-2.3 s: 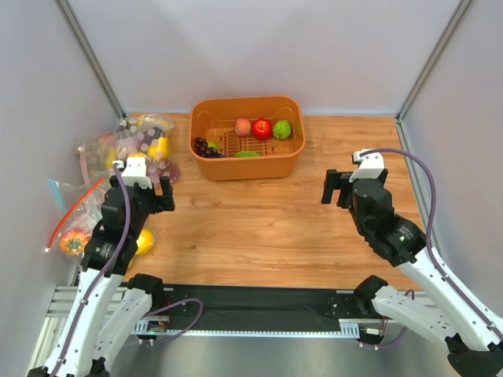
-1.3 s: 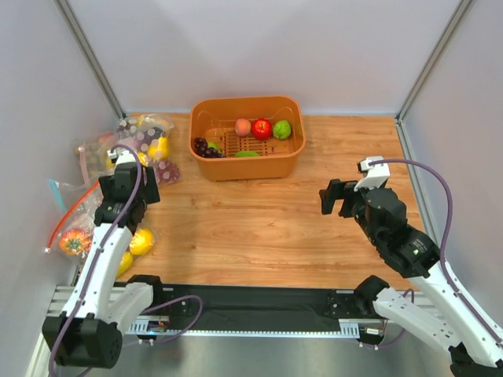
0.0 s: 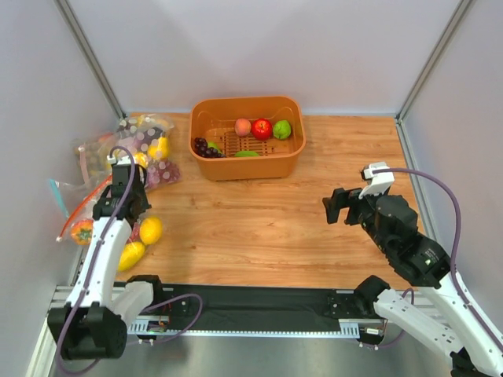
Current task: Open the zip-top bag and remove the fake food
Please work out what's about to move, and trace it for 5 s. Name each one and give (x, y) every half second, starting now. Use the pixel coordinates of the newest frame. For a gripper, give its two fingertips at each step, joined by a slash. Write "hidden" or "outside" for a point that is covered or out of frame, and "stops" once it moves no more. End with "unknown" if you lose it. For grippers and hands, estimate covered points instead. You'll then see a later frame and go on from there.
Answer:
clear zip-top bag with orange zipper: (110, 223) (152, 216) (192, 215) (222, 228) (237, 236) (241, 240) (242, 245) (251, 246) (260, 247) (263, 249) (264, 251)
red-yellow toy pepper: (84, 232) (132, 214) (181, 202) (214, 210) hidden hidden hidden (237, 225) (242, 225) (245, 226) (247, 228)
yellow toy lemon: (151, 230) (182, 231) (209, 240) (230, 256) (246, 260) (253, 261) (255, 268) (267, 274) (275, 278) (276, 281) (277, 282)
oblong yellow toy mango: (130, 256) (165, 248) (199, 247) (218, 260) (226, 267) (227, 269) (226, 273) (236, 273) (243, 273) stops
small orange toy pumpkin: hidden hidden (187, 226) (212, 235) (221, 245) (222, 248) (223, 251) (234, 248) (243, 247) (246, 249) (247, 250)
dark red toy fruit: (134, 232) (169, 225) (201, 226) (225, 239) (238, 245) (240, 248) (241, 254) (254, 256) (264, 258) (266, 260) (266, 262)
robot's left gripper: (136, 205)/(136, 205) (163, 203)/(163, 203) (190, 212)/(190, 212) (219, 225)/(219, 225) (243, 228)/(243, 228) (248, 228)/(248, 228) (255, 238)/(255, 238) (229, 224)/(251, 241) (202, 223)/(227, 228) (213, 225)/(235, 226) (224, 224)/(245, 225)
robot's right gripper: (324, 198)/(355, 192) (322, 200)/(352, 193) (295, 200)/(321, 191) (276, 198)/(300, 189) (263, 200)/(285, 194) (257, 203)/(280, 200) (253, 205)/(269, 204) (272, 210)/(272, 210) (290, 213)/(290, 213) (293, 219)/(293, 219) (291, 221)/(291, 221)

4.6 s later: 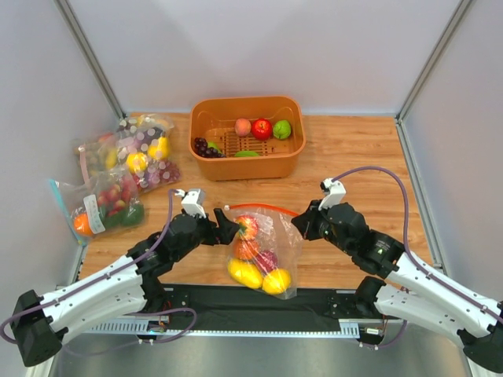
clear zip-top bag with orange zipper: (263, 250) (264, 251) (265, 253) (265, 254) (265, 257) (274, 264) (272, 268) (273, 268) (280, 266) stops
red-yellow toy pepper: (246, 227) (247, 228) (249, 229) (253, 231) (257, 234) (266, 244) (265, 248) (265, 250) (272, 248) (275, 248) (276, 250)
yellow toy lemon: (277, 281) (277, 283) (276, 285) (277, 286) (277, 288) (277, 296) (274, 299) (273, 301) (277, 296) stops
oblong yellow toy mango: (245, 273) (245, 274) (245, 275) (245, 275) (245, 278) (247, 279) (243, 280) (244, 280) (251, 272) stops
small orange toy pumpkin: (246, 249) (247, 251) (247, 251) (248, 251) (249, 254) (252, 258) (250, 261) (250, 261) (259, 255) stops
dark red toy fruit: (266, 261) (266, 262) (267, 263) (269, 265) (269, 267) (272, 272) (269, 275) (270, 277) (277, 272) stops
robot's left gripper: (217, 223)/(238, 224) (226, 223)/(247, 223) (232, 222)/(250, 222) (240, 219)/(245, 219) (246, 222)/(246, 222) (253, 234)/(253, 234) (251, 241)/(251, 241) (247, 242)/(247, 242) (233, 227)/(242, 238) (249, 225)/(256, 236) (258, 229)/(260, 232)
robot's right gripper: (293, 219)/(293, 219) (290, 223)/(291, 223) (290, 228)/(290, 228) (289, 235)/(289, 235) (288, 239)/(291, 238) (294, 222)/(315, 213) (266, 226)/(282, 215) (267, 231)/(267, 231) (278, 231)/(278, 231) (279, 236)/(279, 236) (278, 237)/(279, 237)

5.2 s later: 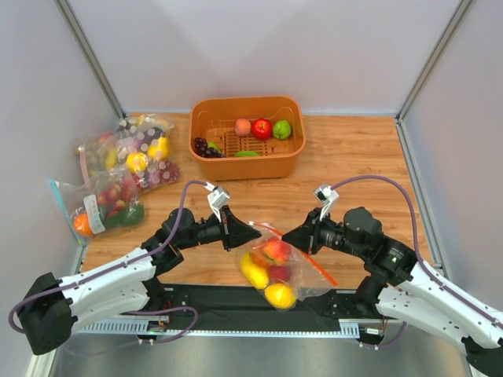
clear zip-top bag with orange zipper: (284, 267) (284, 269) (286, 276) (287, 279) (287, 280) (287, 281) (287, 281) (290, 280) stops
red-yellow toy pepper: (277, 251) (277, 255) (281, 261) (284, 265) (284, 266) (284, 267) (284, 268) (290, 267) (294, 269) stops
oblong yellow toy mango: (254, 270) (252, 273) (255, 276) (255, 278) (255, 279) (255, 279) (256, 279) (260, 275) (263, 273) stops
small orange toy pumpkin: (263, 254) (261, 258) (263, 260) (263, 263) (263, 263) (263, 264) (263, 264) (269, 262) (272, 262) stops
dark red toy fruit: (280, 272) (279, 273) (281, 276) (282, 278) (282, 279) (282, 279) (282, 279) (286, 279) (288, 279) stops
robot's left gripper: (260, 233)/(260, 233) (261, 237)/(261, 237) (263, 244)/(263, 244) (264, 249)/(264, 249) (263, 250)/(263, 250) (263, 251)/(263, 251) (259, 249)/(260, 251) (259, 239)/(261, 248) (273, 239)/(275, 249) (280, 238)/(282, 246) (284, 243)/(284, 243)
robot's right gripper: (282, 236)/(283, 236) (276, 223)/(283, 216) (260, 236)/(266, 227) (257, 231)/(263, 224) (253, 235)/(256, 230) (252, 237)/(254, 234) (256, 237)/(256, 237) (268, 233)/(268, 232) (275, 231)/(275, 230) stops

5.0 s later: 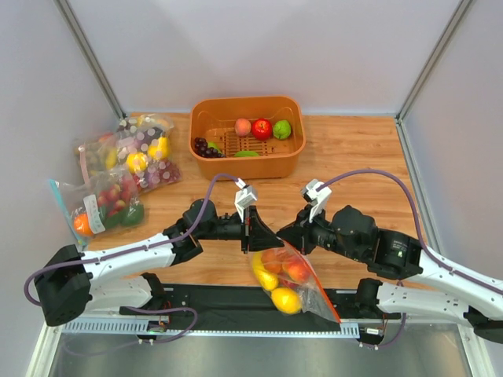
clear zip-top bag with orange zipper: (293, 280) (293, 280) (293, 280) (293, 280) (292, 277) (280, 260) (261, 243) (249, 235) (250, 236) (252, 241) (252, 242)
red-yellow toy pepper: (297, 270) (297, 270) (297, 270) (296, 270) (293, 269) (279, 254) (260, 239) (249, 231) stops
yellow toy lemon: (286, 300) (286, 300) (286, 300) (286, 300) (285, 301) (278, 287) (266, 272) (260, 264) stops
oblong yellow toy mango: (265, 273) (265, 273) (265, 273) (263, 273) (262, 273) (251, 264) (238, 254) (229, 250) stops
small orange toy pumpkin: (273, 260) (273, 260) (273, 260) (272, 261) (270, 261) (258, 248) (240, 235) (230, 230) (229, 232) stops
dark red toy fruit: (290, 279) (290, 279) (290, 279) (289, 279) (288, 278) (278, 265) (262, 251) (254, 245) stops
robot's left gripper: (284, 243)/(284, 243) (284, 244)/(284, 244) (284, 244)/(284, 244) (282, 243)/(282, 243) (279, 241)/(279, 241) (258, 223)/(258, 223) (233, 202)/(233, 202) (214, 196)/(214, 196) (222, 201)/(222, 201) (227, 210)/(227, 210) (228, 212)/(228, 212)
robot's right gripper: (278, 231)/(279, 231) (276, 236)/(285, 228) (277, 236)/(278, 234) (278, 235)/(278, 234) (285, 239)/(285, 238) (287, 240)/(287, 239) (286, 241)/(286, 240) (286, 240)/(287, 240) (276, 241)/(290, 229) (260, 225)/(276, 212) (254, 232)/(267, 222)

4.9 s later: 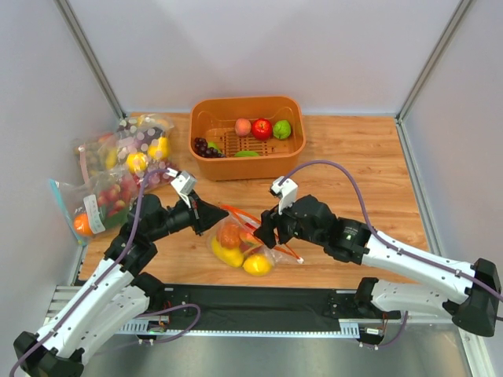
clear zip-top bag with orange zipper: (252, 242) (251, 240) (251, 240) (251, 240) (251, 240) (249, 243) (255, 241) (268, 242) stops
red-yellow toy pepper: (251, 234) (251, 234) (252, 235) (252, 235) (252, 236) (252, 237) (260, 238) (277, 235) (283, 237) (284, 237) hidden
yellow toy lemon: (258, 265) (255, 267) (254, 267) (254, 267) (253, 268) (250, 270) (248, 270) (259, 265) stops
oblong yellow toy mango: (226, 252) (226, 251) (227, 252) (227, 252) (227, 251) (226, 251) (231, 246) (246, 241) stops
small orange toy pumpkin: (229, 235) (231, 233) (232, 233) (233, 233) (233, 233) hidden hidden (254, 226) (259, 225) stops
dark red toy fruit: (252, 246) (251, 247) (251, 247) (251, 248) (251, 249) (250, 251) (254, 253) (265, 241) (266, 237) stops
robot's left gripper: (228, 212)/(228, 212) (215, 203)/(223, 209) (230, 221)/(238, 226) (241, 221)/(252, 225) (242, 220)/(254, 223) (250, 223)/(250, 223) (246, 219)/(246, 219) (238, 234)/(238, 234) (246, 242)/(246, 242) (251, 236)/(251, 236) (252, 236)/(252, 236)
robot's right gripper: (254, 232)/(268, 221) (257, 229)/(257, 229) (259, 228)/(259, 228) (259, 228)/(259, 228) (259, 232)/(259, 232) (257, 235)/(257, 235) (276, 223)/(276, 222) (299, 221)/(299, 221) (296, 224)/(309, 222) (278, 227)/(291, 221) (272, 238)/(290, 230)

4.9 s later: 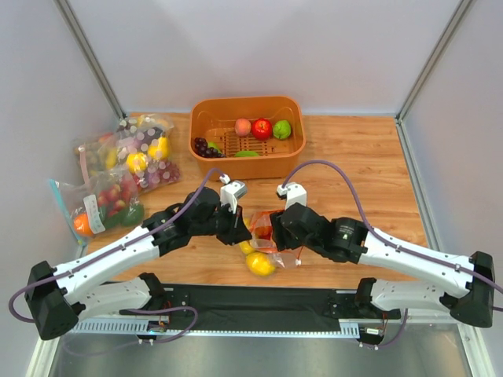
clear zip-top bag with orange zipper: (270, 243) (266, 245) (263, 247) (262, 245) (260, 242) (258, 240) (258, 242) (255, 242) (252, 243) (249, 245) (248, 246)
red-yellow toy pepper: hidden hidden hidden hidden hidden (289, 207) (273, 146) (273, 143) (275, 148) (272, 148) (270, 148)
yellow toy lemon: (260, 263) (252, 263) (252, 266) (253, 267) (251, 266) (249, 265) (247, 267) (246, 267) (245, 268) (242, 269) (241, 269)
oblong yellow toy mango: (248, 239) (238, 239) (232, 243) (232, 245) (231, 244) (229, 244) (229, 246) (229, 248) (228, 249) stops
small orange toy pumpkin: (262, 225) (255, 225) hidden hidden hidden (249, 224) (248, 226) (247, 227) (244, 228) stops
dark red toy fruit: (267, 236) (265, 240) (255, 243) (254, 243) (254, 243) (253, 243) (253, 242) (253, 242) (251, 243) (249, 244) (247, 245)
robot's left gripper: (252, 236)/(252, 236) (256, 236)/(256, 236) (263, 236)/(263, 236) (265, 236)/(265, 236) (253, 225)/(253, 225) (249, 229)/(249, 229) (245, 235)/(245, 235) (243, 235)/(243, 235) (237, 236)/(237, 236) (232, 238)/(232, 238) (229, 238)/(229, 238)
robot's right gripper: (273, 236)/(289, 230) (269, 243)/(293, 233) (264, 241)/(287, 233) (263, 233)/(284, 227) (282, 235)/(302, 228) (280, 218)/(302, 210) (268, 148)/(290, 144) (259, 127)/(285, 124) (272, 161)/(298, 155) (248, 226)/(262, 214) (245, 245)/(257, 238)

